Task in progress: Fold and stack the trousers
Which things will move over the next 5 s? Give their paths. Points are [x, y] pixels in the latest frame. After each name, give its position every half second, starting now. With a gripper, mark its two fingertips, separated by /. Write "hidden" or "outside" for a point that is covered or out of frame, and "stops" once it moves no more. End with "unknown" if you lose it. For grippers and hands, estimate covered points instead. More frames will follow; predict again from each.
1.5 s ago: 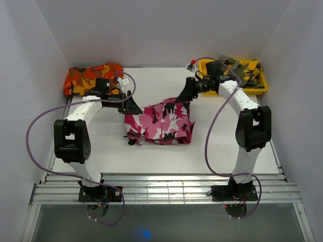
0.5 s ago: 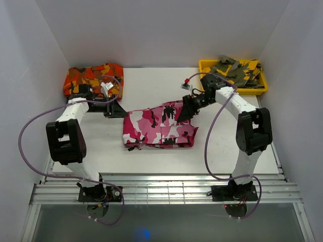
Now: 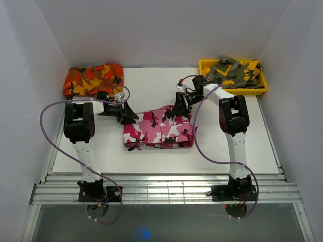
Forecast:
pink camouflage trousers: [160, 129] [161, 127] [161, 126] [161, 126] [161, 126] [160, 124] [153, 112] [131, 91] [112, 79] [109, 77] [119, 69]
robot's left gripper: [136, 122]/[139, 118] [133, 123]/[136, 122] [137, 142]/[141, 139] [134, 133]/[139, 131] [121, 131]/[127, 127] [135, 133]/[138, 128] [134, 124]/[134, 124] [113, 103]/[113, 103] [84, 78]/[84, 78] [89, 80]/[89, 80] [105, 67]/[105, 67]
robot's right gripper: [171, 115]/[176, 116] [178, 120]/[182, 118] [182, 136]/[188, 137] [194, 120]/[203, 121] [190, 122]/[199, 126] [185, 124]/[192, 129] [181, 120]/[181, 120] [158, 95]/[159, 95] [132, 78]/[132, 78] [134, 82]/[135, 81] [152, 84]/[161, 83]

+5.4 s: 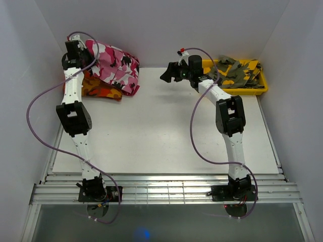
pink camouflage trousers: [113, 68] [82, 69] [87, 70] [108, 70] [128, 70] [143, 83] [157, 95] [174, 119] [158, 113] [151, 113] [152, 118]
robot's left gripper: [95, 61]/[95, 61] [61, 64]/[61, 64] [74, 69]/[75, 69] [127, 34]/[127, 34] [124, 47]/[124, 47] [121, 59]/[121, 59] [143, 78]/[143, 78] [164, 98]/[164, 98] [132, 108]/[132, 108] [126, 116]/[129, 114] [120, 130]/[125, 123]
robot's right gripper: [160, 78]/[169, 76] [158, 85]/[167, 82] [159, 90]/[168, 88] [171, 87]/[180, 85] [172, 91]/[180, 89] [172, 93]/[180, 91] [189, 91]/[197, 90] [197, 94]/[205, 92] [197, 97]/[205, 95] [165, 112]/[170, 107] [167, 127]/[169, 125]

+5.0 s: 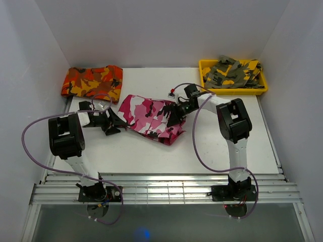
pink camouflage trousers: [152, 118] [152, 119] [153, 118] [142, 97] [130, 76] [112, 62] [100, 66] [95, 77] stops
robot's left gripper: [120, 131]/[126, 124] [122, 123]/[126, 116] [132, 118]/[132, 118] [137, 93]/[138, 93] [123, 59]/[124, 59] [105, 51]/[106, 51] [87, 56]/[87, 56] [77, 81]/[78, 80] [65, 90]/[77, 85] [54, 117]/[68, 111] [92, 107]/[106, 111]
robot's right gripper: [167, 127]/[169, 126] [167, 127]/[169, 127] [167, 126]/[168, 127] [172, 115]/[178, 113] [185, 113]/[192, 112] [185, 115]/[192, 113] [186, 116]/[193, 114] [186, 117]/[193, 115] [187, 118]/[194, 116] [190, 115]/[197, 111] [201, 125]/[210, 118]

